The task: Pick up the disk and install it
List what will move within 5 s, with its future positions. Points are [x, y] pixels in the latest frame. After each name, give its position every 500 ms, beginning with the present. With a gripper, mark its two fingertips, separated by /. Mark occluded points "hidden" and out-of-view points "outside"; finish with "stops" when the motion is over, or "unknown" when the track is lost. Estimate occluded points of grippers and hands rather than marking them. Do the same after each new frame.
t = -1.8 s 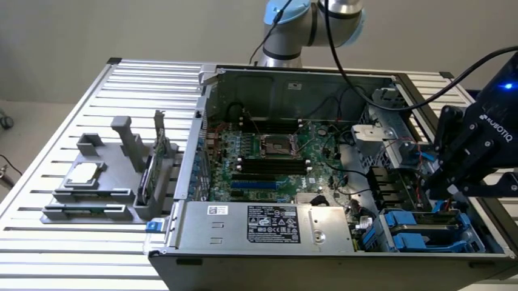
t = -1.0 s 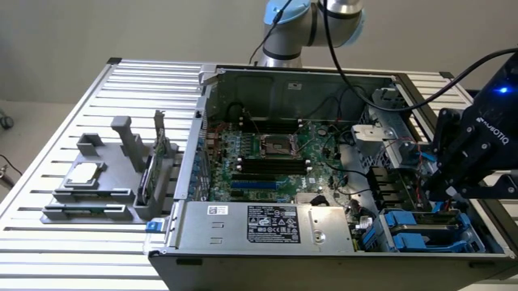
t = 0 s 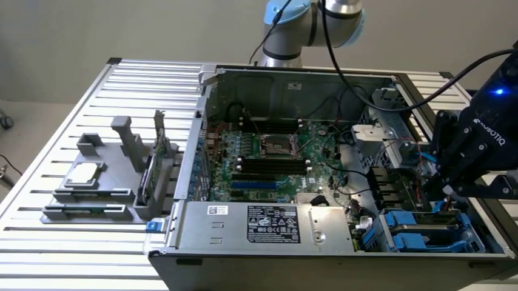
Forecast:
gripper: [432, 200]/[429, 196] [430, 201]/[428, 197] [430, 203]/[428, 198] [431, 205]/[428, 201] [431, 209]/[429, 205] [430, 212]/[428, 207] stops

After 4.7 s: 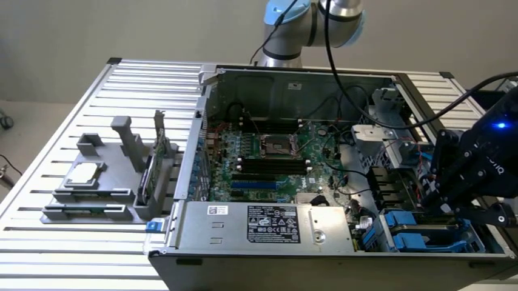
gripper: [430, 214]/[427, 210] [430, 215]/[428, 211] [430, 216]/[427, 211] [429, 216]/[427, 212] [429, 217]/[426, 212] [428, 217]/[426, 213] [428, 218]/[426, 213] [433, 221]/[425, 207] [435, 216]/[427, 202] [426, 214]/[420, 199] [418, 213]/[412, 198]

